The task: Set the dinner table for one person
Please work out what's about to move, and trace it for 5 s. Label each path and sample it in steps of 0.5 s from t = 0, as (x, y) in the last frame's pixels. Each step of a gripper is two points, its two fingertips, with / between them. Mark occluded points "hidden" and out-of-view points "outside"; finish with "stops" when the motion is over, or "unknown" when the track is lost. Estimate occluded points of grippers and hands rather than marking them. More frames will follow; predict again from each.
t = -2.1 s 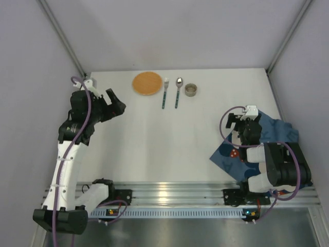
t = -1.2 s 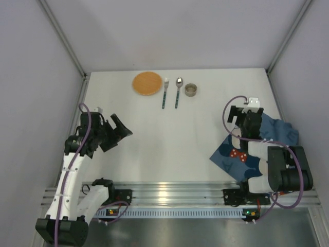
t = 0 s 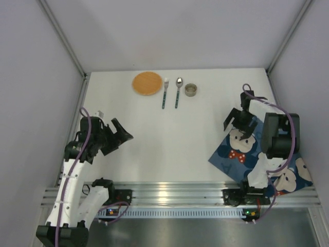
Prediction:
blue cartoon placemat: (261, 153) (252, 152) (219, 147) (182, 148) (175, 148) stops
green-handled fork: (165, 93) (165, 93) (165, 93) (165, 93) (164, 93) (164, 93) (164, 93) (164, 93) (162, 92) (159, 93) (137, 130)
robot's left gripper: (118, 146)/(132, 137) (116, 148)/(130, 138) (114, 149)/(129, 139) (110, 151)/(125, 142) (111, 151)/(127, 142) (115, 133)/(132, 125) (153, 91)/(167, 91) (155, 97)/(166, 97) (161, 98)/(162, 98) (168, 96)/(168, 96) (136, 138)/(137, 138)
robot's right gripper: (226, 131)/(241, 139) (222, 137)/(223, 137) (168, 137)/(168, 137) (136, 139)/(137, 139) (122, 132)/(135, 138) (164, 95)/(177, 101) (193, 126)/(208, 128) (203, 122)/(218, 125) (203, 122)/(218, 125) (203, 124)/(218, 127) (182, 88)/(196, 92)

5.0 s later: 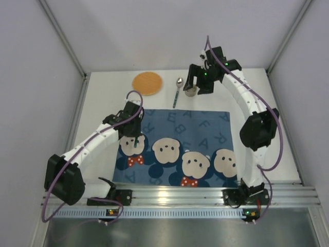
green-handled fork: (137, 129) (135, 139) (135, 143) stops
green-handled spoon: (177, 92) (177, 92) (177, 92) (177, 92) (178, 92) (176, 91) (195, 114) (218, 148) (217, 151) stops
robot's left gripper: (137, 134)/(137, 134) (134, 145)/(135, 145) (129, 150)/(141, 149) (130, 147)/(141, 145) (129, 148)/(139, 146) (127, 148)/(138, 146) (131, 136)/(145, 134) (134, 133)/(150, 132) (131, 136)/(147, 134) (132, 125)/(148, 121) (137, 104)/(149, 97)
robot's right gripper: (184, 90)/(197, 93) (164, 95)/(177, 99) (171, 94)/(183, 98) (175, 93)/(186, 95) (177, 98)/(179, 98) (176, 96)/(177, 96) (203, 97)/(203, 97) (219, 155)/(220, 155) (216, 155)/(217, 156) (210, 150)/(227, 154) (203, 131)/(222, 130)

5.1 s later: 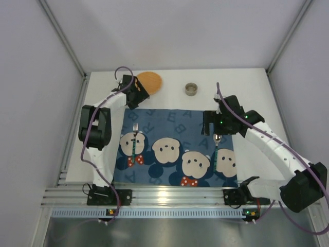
round orange woven plate: (147, 83) (151, 81) (155, 80) (157, 82) (165, 106) (173, 138) (175, 145) (174, 145) stops
small grey-brown cup: (191, 90) (191, 90) (191, 90) (191, 90) (192, 90) (193, 90) (195, 93) (201, 107) (205, 122) stops
robot's left gripper: (138, 105)/(148, 97) (139, 91)/(145, 83) (143, 85)/(144, 85) (145, 84)/(145, 84) (157, 106)/(157, 106) (159, 134)/(159, 134) (161, 141)/(161, 141) (156, 146)/(162, 144) (153, 146)/(159, 145) (157, 126)/(165, 124) (152, 100)/(164, 98)
robot's right gripper: (203, 132)/(221, 132) (204, 119)/(221, 122) (200, 98)/(214, 103) (198, 84)/(210, 92) (192, 89)/(200, 94) (197, 91)/(198, 92) (200, 97)/(200, 98) (209, 112)/(210, 112) (209, 122)/(212, 123) (205, 109)/(219, 112) (212, 104)/(230, 104)

